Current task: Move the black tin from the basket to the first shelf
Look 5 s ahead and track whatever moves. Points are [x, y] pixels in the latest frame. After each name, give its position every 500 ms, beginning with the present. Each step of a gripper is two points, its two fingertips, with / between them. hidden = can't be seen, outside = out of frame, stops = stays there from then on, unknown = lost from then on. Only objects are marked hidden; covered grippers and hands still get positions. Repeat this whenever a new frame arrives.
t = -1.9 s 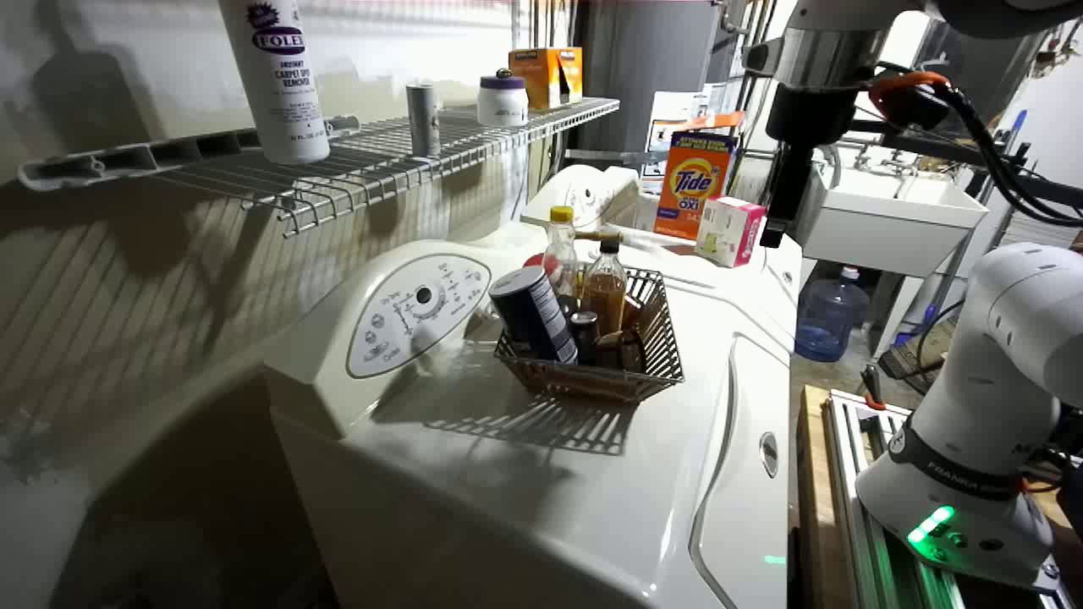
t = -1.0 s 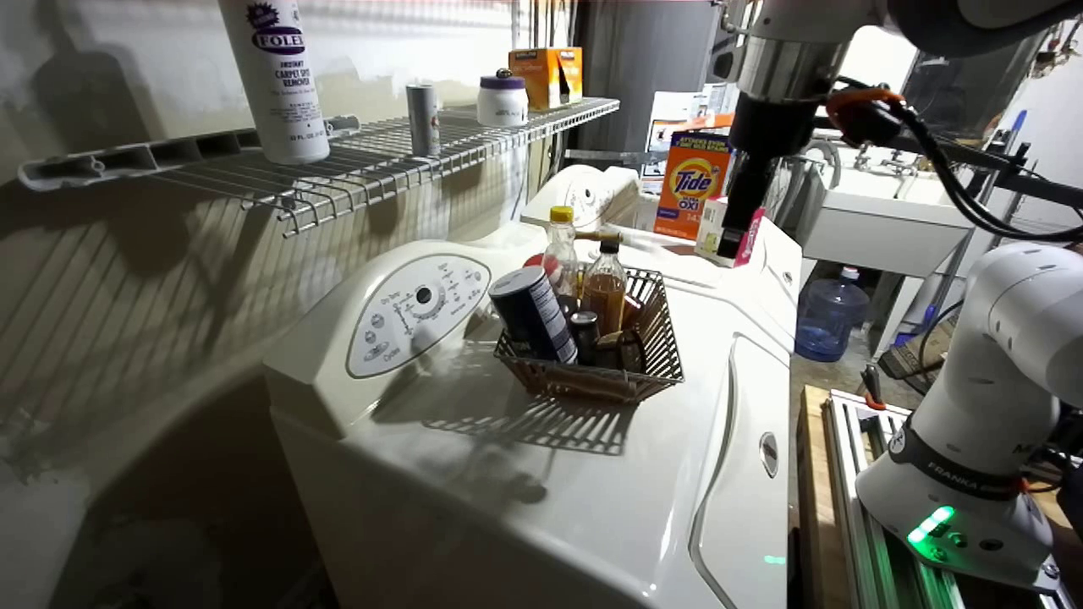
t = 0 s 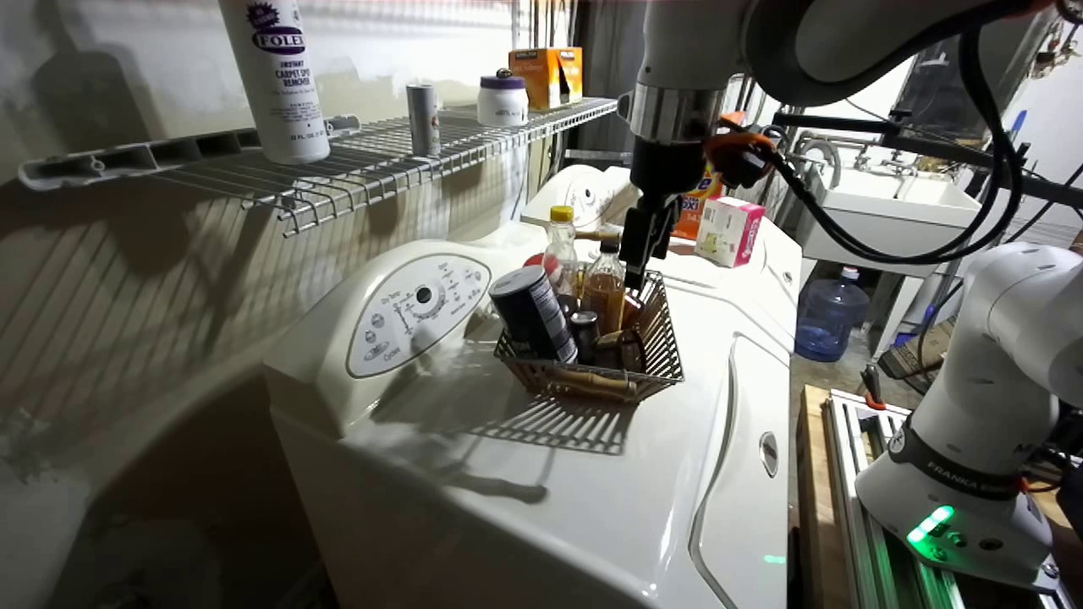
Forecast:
black tin: [585, 342] [585, 342] [585, 342] [585, 342] [585, 342] [585, 342] [586, 342] [587, 342] [589, 342] [602, 334] [612, 300]
gripper: [656, 257]/[633, 285] [631, 266]/[596, 286] [628, 281]/[589, 300] [625, 291]/[586, 310] [620, 304]/[580, 323] [613, 308]/[572, 324] [604, 314]/[573, 326] [601, 313]/[569, 324] [592, 318]/[571, 325] [608, 309]/[587, 318] [620, 270]/[600, 280]

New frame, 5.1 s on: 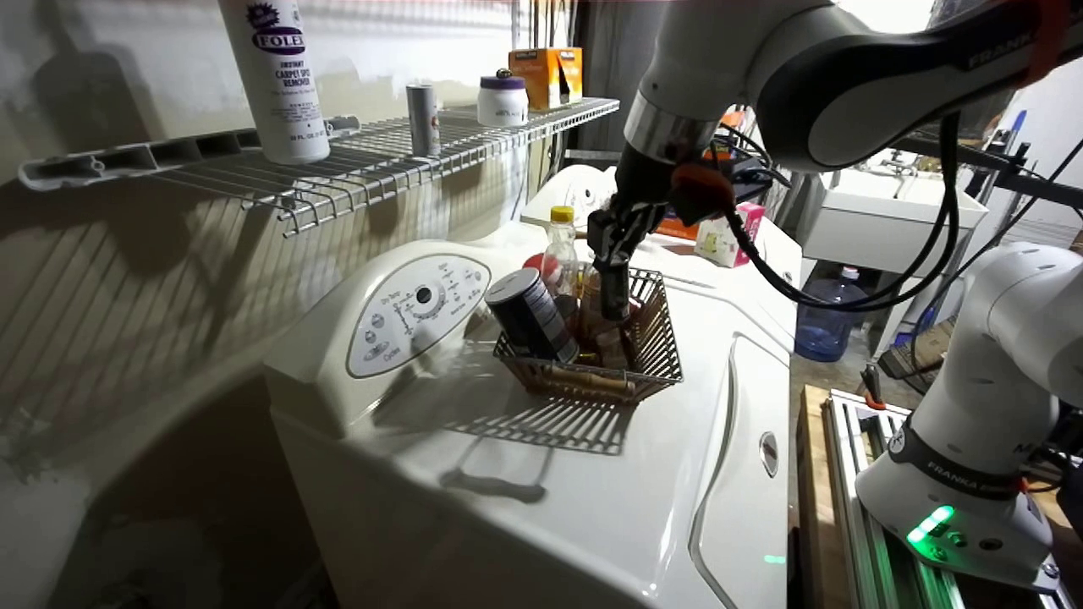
black tin: [614, 289] [613, 258] [596, 180] [575, 138] [572, 134] [558, 122] [530, 102] [503, 81] [485, 77] [476, 89] [466, 100]
gripper: [620, 258]/[600, 268] [623, 225]/[601, 233] [611, 136]/[589, 137] [594, 103]/[571, 102] [593, 104]/[571, 103] [579, 77]/[557, 75] [545, 41]/[522, 39] [514, 34]/[493, 35] [488, 45]/[467, 46] [478, 61]/[457, 60] [474, 72]/[453, 72]

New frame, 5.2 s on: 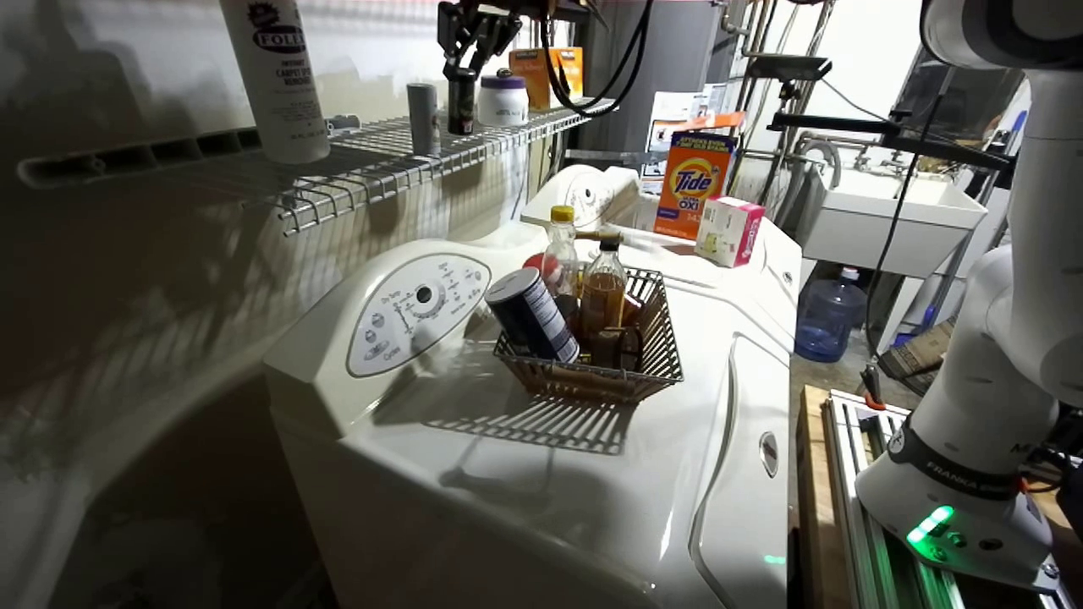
gripper: [470, 75]/[449, 76] [464, 81]/[442, 81] [466, 86]/[444, 86] [468, 86]/[443, 86] [480, 83]/[435, 83] [476, 62]/[430, 59] [482, 42]/[437, 37] [509, 34]/[467, 28] [541, 49]/[503, 45] [567, 54]/[532, 54] [600, 59]/[567, 59]

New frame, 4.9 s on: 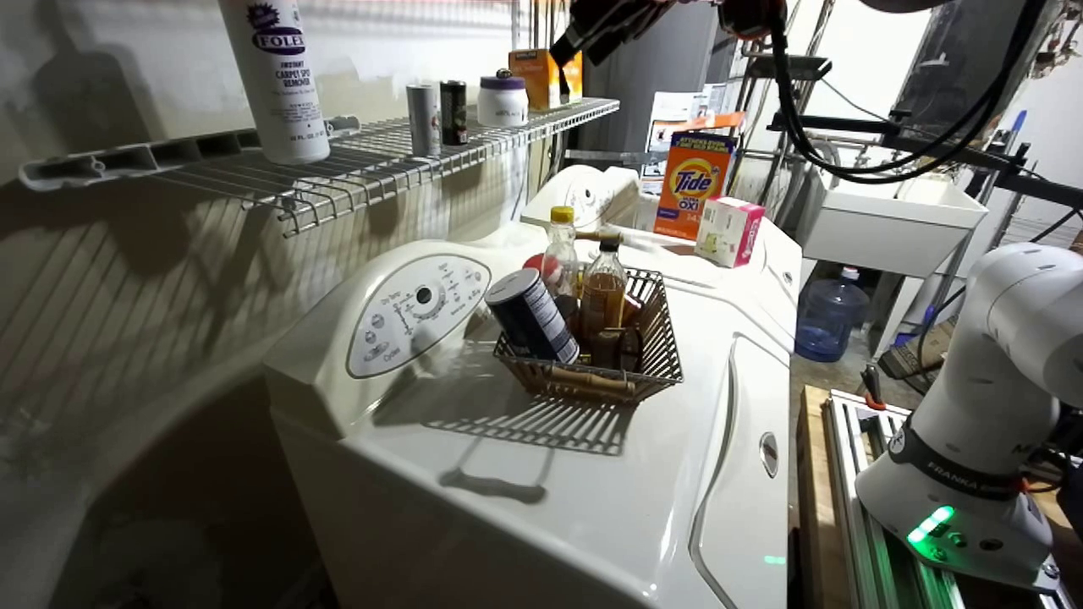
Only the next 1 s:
gripper: [591, 57]/[558, 57] [618, 64]/[584, 65] [620, 66]/[586, 67]

